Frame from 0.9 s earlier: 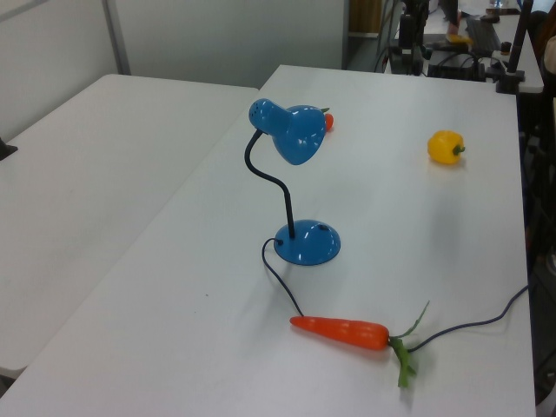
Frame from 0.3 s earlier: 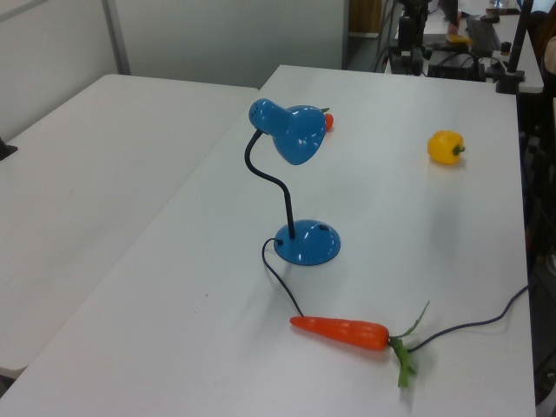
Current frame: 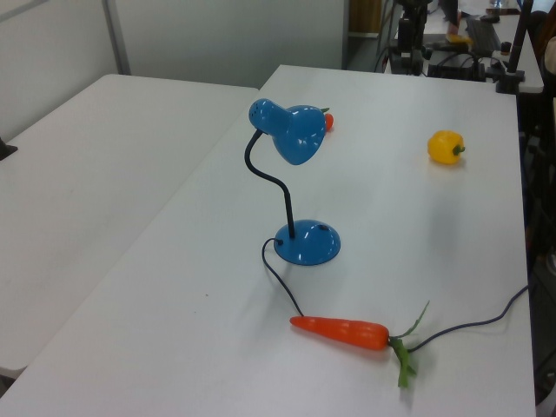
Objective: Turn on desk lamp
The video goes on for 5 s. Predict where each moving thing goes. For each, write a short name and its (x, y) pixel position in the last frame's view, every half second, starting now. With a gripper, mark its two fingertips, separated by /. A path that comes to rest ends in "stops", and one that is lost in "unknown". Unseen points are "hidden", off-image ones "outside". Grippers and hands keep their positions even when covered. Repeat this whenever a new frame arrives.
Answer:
gripper: (419, 50)/(409, 68) (415, 62)/(412, 68) (413, 66)/(413, 66) (411, 97)/(411, 98) (389, 147)/(389, 147) (369, 179)/(369, 180) (340, 206)/(340, 206) (322, 215)/(322, 215) (321, 218)/(321, 218) (322, 224)/(322, 224) (321, 224)/(321, 225)

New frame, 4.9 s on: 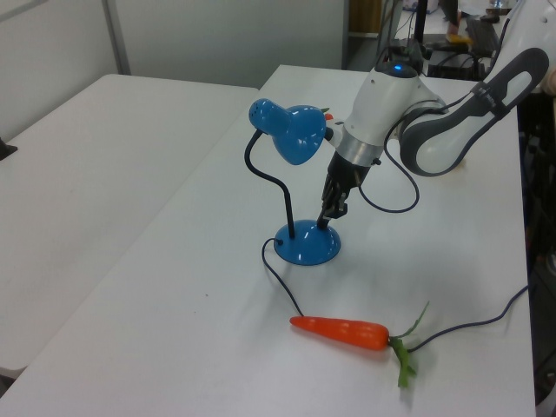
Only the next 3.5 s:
gripper: (321, 224)/(321, 225) (321, 225)/(321, 225) (320, 226)/(320, 226) (327, 225)/(327, 225) (355, 194)/(355, 194) (381, 118)/(381, 119) (389, 77)/(389, 78) (392, 73)/(388, 80)

